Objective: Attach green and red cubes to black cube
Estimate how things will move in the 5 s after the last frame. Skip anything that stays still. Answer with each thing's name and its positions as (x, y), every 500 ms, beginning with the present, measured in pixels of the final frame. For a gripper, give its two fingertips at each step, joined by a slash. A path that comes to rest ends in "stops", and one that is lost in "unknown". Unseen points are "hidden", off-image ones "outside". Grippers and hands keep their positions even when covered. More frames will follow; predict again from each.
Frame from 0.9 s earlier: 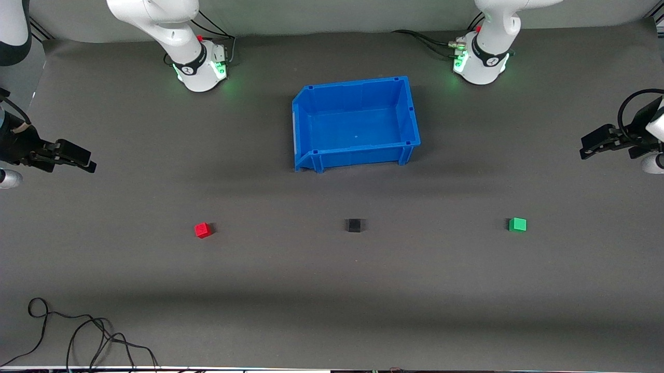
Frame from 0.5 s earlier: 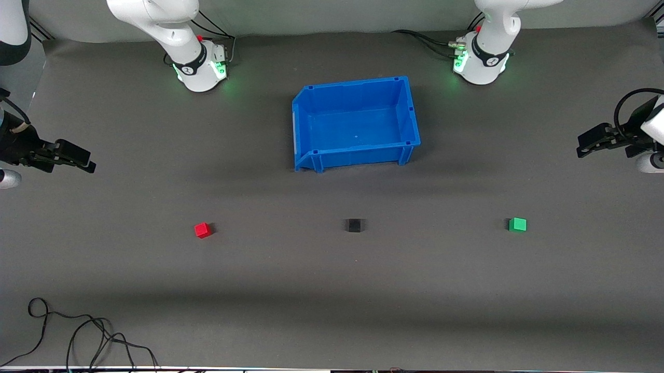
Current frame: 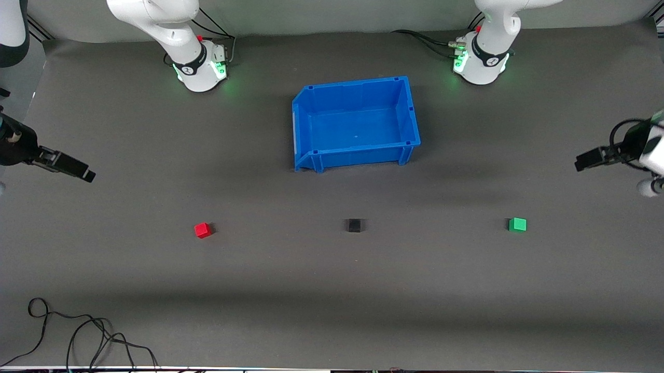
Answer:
red cube: (202, 230) (202, 230) (202, 230) (202, 230) (202, 230) (202, 230) (219, 234) (240, 238) (264, 243) (311, 237) (335, 231)
green cube: (518, 225) (518, 225) (518, 225) (518, 225) (518, 225) (519, 227) (490, 229) (453, 230) (415, 231) (385, 227) (371, 224)
robot's left gripper: (578, 167)/(619, 159) (579, 195)/(611, 178) (564, 223)/(580, 197) (542, 235)/(545, 206) (522, 236)/(524, 213) (521, 231)/(521, 220) (511, 242)/(511, 230) (467, 240)/(466, 229) (418, 238)/(417, 226) (381, 232)/(380, 221) (375, 232)/(374, 221)
robot's right gripper: (58, 168)/(91, 178) (99, 163)/(104, 198) (136, 193)/(134, 229) (176, 209)/(176, 239) (191, 218)/(197, 243) (195, 220)/(201, 243) (200, 226)/(203, 239) (204, 234)/(206, 245) (263, 239)/(264, 251) (318, 233)/(316, 245) (335, 228)/(334, 239)

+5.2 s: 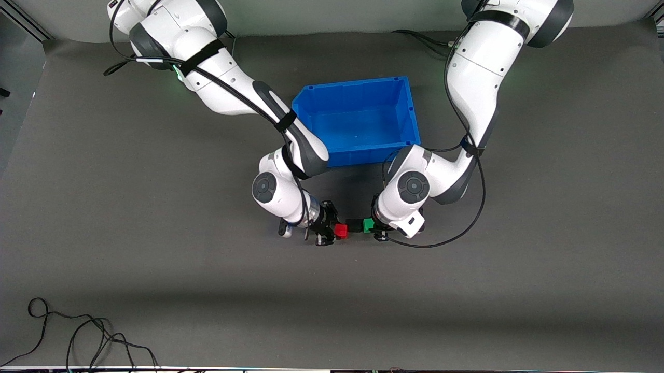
robot's left gripper: (372, 231)/(371, 220) (372, 232)/(371, 220) (379, 247)/(376, 219) (446, 254)/(449, 222) (514, 236)/(534, 210) (550, 195)/(586, 189) (567, 180)/(609, 178) stops
robot's right gripper: (339, 227)/(338, 238) (342, 226)/(341, 237) (346, 222)/(344, 238) (340, 225)/(339, 253) (309, 218)/(313, 248) (222, 191)/(241, 220) (113, 177)/(140, 196) (47, 174)/(83, 178) (46, 176)/(83, 176) (50, 172)/(87, 171) (54, 166)/(93, 162)

